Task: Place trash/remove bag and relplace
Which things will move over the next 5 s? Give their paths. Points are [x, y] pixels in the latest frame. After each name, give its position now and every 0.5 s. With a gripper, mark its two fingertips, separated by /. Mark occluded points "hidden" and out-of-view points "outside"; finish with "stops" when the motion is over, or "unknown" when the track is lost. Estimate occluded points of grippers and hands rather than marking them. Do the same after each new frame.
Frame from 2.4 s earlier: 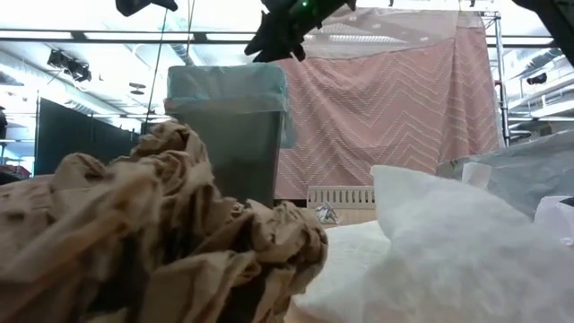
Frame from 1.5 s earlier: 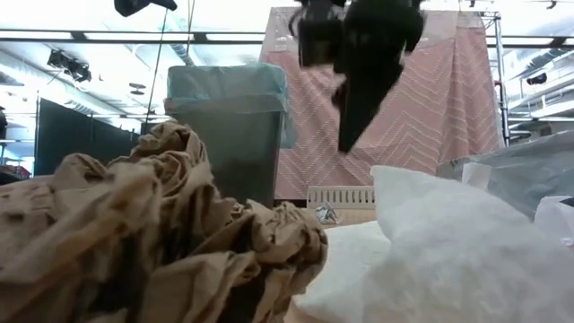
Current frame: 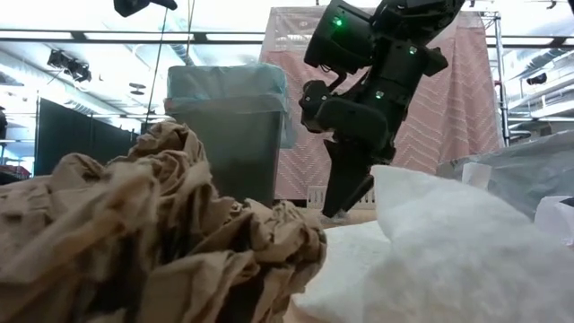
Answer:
crumpled foil ball: [332, 215] [316, 154] [258, 8] hidden hidden hidden hidden hidden hidden hidden hidden
small foil scrap: hidden hidden hidden hidden hidden hidden hidden hidden hidden [264, 103] [250, 28]
robot's right gripper: [326, 216]/[333, 218] [312, 162]/[313, 162] [255, 8]/[255, 8] [256, 78]/[259, 80] [257, 21]/[260, 50] [294, 149]/[297, 157] [286, 188]/[294, 192] [279, 209]/[288, 210] [292, 223]/[294, 221] [250, 57]/[250, 57] [262, 54]/[263, 55]

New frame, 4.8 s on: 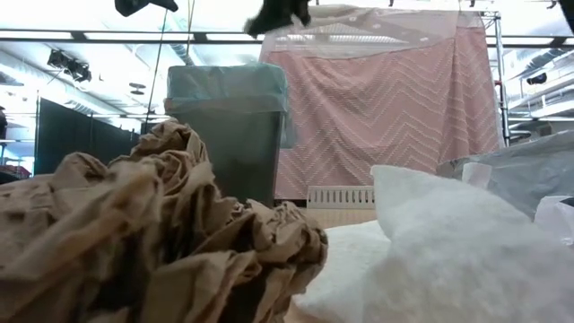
crumpled white paper: [478, 191] [478, 191] [478, 191] [478, 191] [478, 191] [478, 191] [476, 191] [475, 190] [472, 179] [467, 161] [364, 93]
white paper scrap: [555, 224] [555, 224] [555, 224] [555, 224] [555, 224] [540, 218] [516, 216] [508, 218] [515, 223] [528, 232] [531, 233]
robot's right gripper: [250, 34]/[250, 34] [262, 58]/[267, 61] [290, 38]/[290, 58] [572, 75]/[495, 132] [534, 204]/[482, 212] [505, 211]/[505, 211] [507, 158]/[470, 174] [502, 158]/[456, 180] [478, 188]/[434, 196] [451, 178]/[451, 178] [303, 18]/[303, 18]

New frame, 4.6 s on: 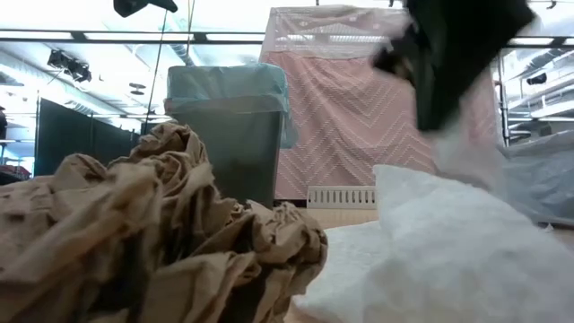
crumpled white paper: [466, 157] [338, 77] [261, 30] hidden hidden hidden hidden hidden hidden hidden hidden
white paper scrap: [531, 233] [531, 233] [531, 233] [531, 233] [531, 233] [531, 233] [532, 233] [539, 233] [543, 233] hidden hidden
robot's right gripper: [427, 140]/[427, 140] [280, 12]/[280, 12] [254, 37]/[254, 37] [240, 51]/[244, 55] outside/[344, 17] [558, 193]/[507, 197] [416, 206]/[408, 193] [456, 226]/[456, 223] [511, 264]/[513, 261] [394, 200]/[394, 200] [328, 103]/[328, 105]

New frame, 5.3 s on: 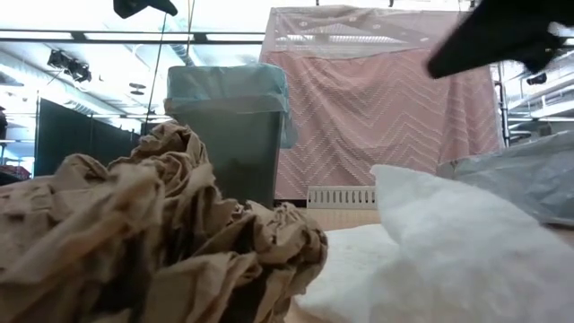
white paper scrap: hidden hidden hidden hidden [293, 98] [253, 22] hidden hidden hidden hidden hidden
robot's left gripper: [176, 14]/outside [178, 17]/[182, 3] [183, 24]/[187, 12] [188, 30]/[192, 19] [198, 21]/[203, 8] [194, 9]/outside outside outside [243, 44]/[226, 22] [281, 160]/[255, 147] [333, 219]/[313, 223]
robot's right gripper: [421, 76]/[421, 78] [472, 193]/[476, 200] [419, 253]/[436, 245] [396, 245]/[398, 244] [304, 74]/[304, 74] [250, 27]/[250, 27] [243, 85]/[249, 88] outside/[299, 3] outside outside outside

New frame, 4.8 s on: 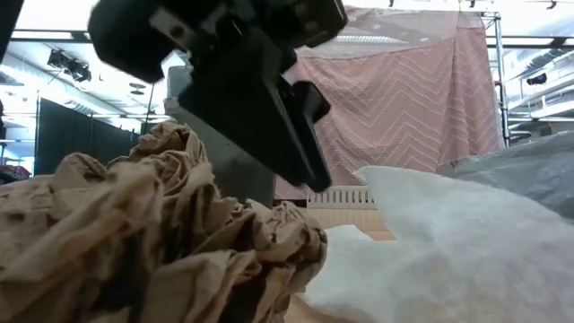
large white paper towel: [450, 254] [446, 233] [396, 145] [291, 11] [220, 61] hidden hidden hidden hidden hidden hidden
large crumpled brown paper: [151, 239] [151, 239] [151, 239] [151, 239] [151, 239] [151, 239] [151, 239] [151, 239] [151, 239] [145, 238] [117, 237]
robot's left gripper: [323, 182]/[300, 176] [314, 261]/[304, 268] [339, 99]/[339, 99] outside [223, 53]/[223, 53] [224, 76]/[224, 74] outside outside outside [222, 96]/outside outside

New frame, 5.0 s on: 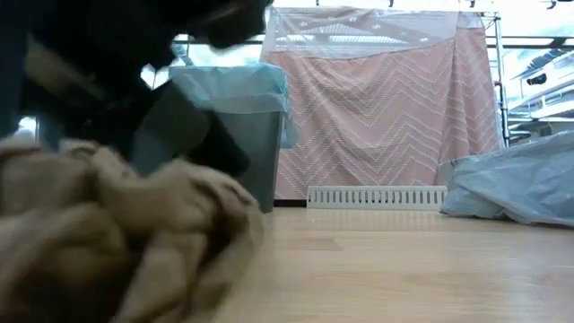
large crumpled brown paper: [117, 237] [168, 117] [253, 23] hidden hidden hidden hidden hidden hidden hidden hidden
small crumpled brown paper: hidden [183, 261] [183, 261] [183, 261] [183, 261] [183, 261] [183, 261] [183, 261] [194, 234] [236, 118] [273, 36]
robot's left gripper: outside [166, 114]/[161, 109] [250, 3]/[250, 1] [219, 59]/[220, 58] [223, 61]/[226, 52] outside outside outside outside outside outside
robot's right gripper: outside outside outside/[536, 3] outside/[481, 20] outside/[414, 4] [255, 1]/[260, 50] [243, 176]/[265, 212] [147, 184]/[192, 205] [169, 305]/[190, 290] [208, 57]/[208, 57] outside

